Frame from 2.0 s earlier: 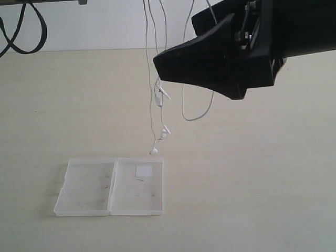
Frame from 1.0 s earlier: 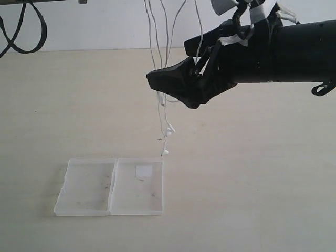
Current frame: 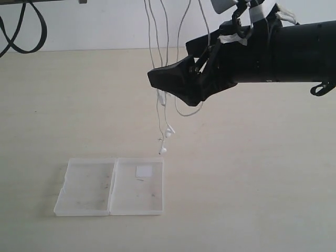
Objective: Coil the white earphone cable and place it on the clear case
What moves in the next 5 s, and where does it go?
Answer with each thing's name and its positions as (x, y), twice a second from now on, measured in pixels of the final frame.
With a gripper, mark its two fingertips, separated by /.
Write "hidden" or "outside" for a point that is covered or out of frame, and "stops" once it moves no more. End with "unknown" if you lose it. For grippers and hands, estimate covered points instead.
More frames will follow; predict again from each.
white earphone cable: (170, 68) (168, 63) (172, 62) (169, 60) (168, 57) (168, 54) (168, 51) (168, 50) (169, 50) (172, 52) (175, 48)
robot's right gripper: (149, 78)/(184, 50) (151, 78)/(186, 50) (145, 75)/(180, 48) (141, 71)/(175, 46) (138, 81)/(170, 56) (138, 79)/(170, 53) (138, 75)/(172, 53) (138, 58)/(174, 36) (139, 58)/(176, 36) (135, 39)/(173, 20) (145, 43)/(165, 36)

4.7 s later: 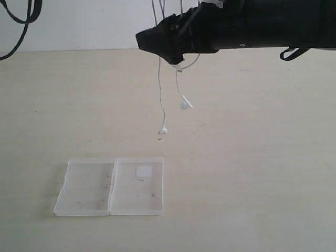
white earphone cable: (174, 52) (175, 45) (173, 45) (171, 40) (165, 39) (169, 39) (175, 39) (191, 42) (189, 55) (192, 65) (192, 61)
robot's left gripper: outside outside outside outside outside outside outside outside (156, 15)/(157, 15) (157, 49)/(158, 49) (161, 75)/(161, 75)
robot's right gripper: (137, 40)/(172, 25) (151, 41)/(160, 38) (149, 42)/(161, 37) (142, 46)/(167, 34) (132, 22)/(158, 11) (132, 33)/(156, 26) (155, 37)/(157, 36) (183, 62)/(186, 61) (193, 89)/(195, 87) (198, 94)/(200, 93) (201, 52)/(204, 51)

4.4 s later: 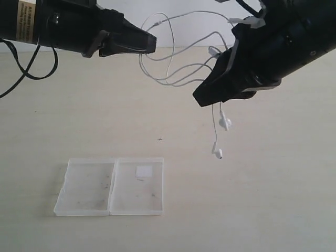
white earphone cable: (192, 66) (192, 62) (192, 59) (192, 55) (190, 54) (190, 53) (192, 52) (192, 65) (192, 77) (182, 95) (131, 134)
robot's left gripper: (156, 46)/(157, 46) (160, 68)/(160, 68) (162, 79)/(163, 80) (157, 77)/(172, 85) (155, 70)/(173, 76) (159, 55)/(178, 54) (149, 42)/(172, 43) (146, 38)/(172, 39) outside outside outside
robot's right gripper: (197, 101)/(199, 99) (201, 58)/(203, 56) (197, 41)/(199, 40) (196, 37)/(198, 36) (195, 43)/(198, 42) (199, 56)/(201, 55) (201, 60)/(203, 58) (207, 66)/(210, 65) (216, 66)/(218, 65) (184, 86)/(186, 84) (137, 131)/(139, 129)

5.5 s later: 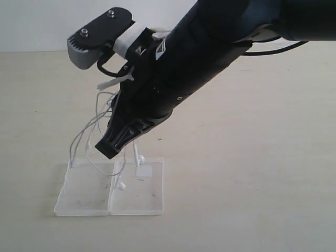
white earphone cable: (107, 142) (112, 166) (116, 185) (116, 184) (116, 184) (116, 184) (118, 185) (122, 185) (124, 186) (120, 189) (123, 189)
robot's right gripper: (114, 132)/(116, 129) (124, 164)/(125, 161) (111, 191)/(113, 188) (110, 189)/(111, 186) (110, 189)/(111, 186) (110, 189)/(112, 187) (124, 197)/(125, 194) (113, 169)/(114, 167) (130, 195)/(132, 187) (127, 201)/(133, 173) (119, 193)/(127, 163)

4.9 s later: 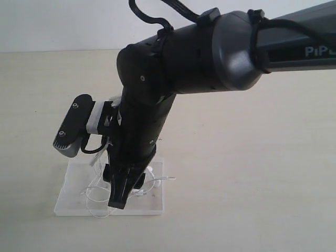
robot's right gripper: (119, 192)/(127, 162) (108, 204)/(118, 174) (108, 218)/(123, 180) (113, 237)/(124, 196) (99, 245)/(107, 203) (63, 228)/(84, 189) (47, 234)/(70, 195) (47, 224)/(68, 190) (46, 223)/(68, 190) (64, 221)/(83, 187) (75, 222)/(94, 190)

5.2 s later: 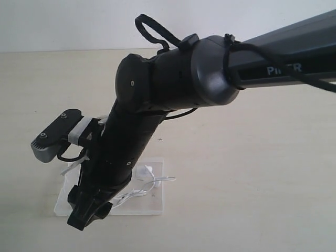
robot's right gripper: (79, 223)/(98, 192) (71, 211)/(92, 182) (78, 213)/(102, 173) (107, 245)/(120, 202) outside/(131, 216) (96, 229)/(111, 193) (154, 220)/(163, 181) (176, 176)/(171, 137) (147, 174)/(141, 137) (154, 210)/(165, 171) (147, 221)/(148, 180)

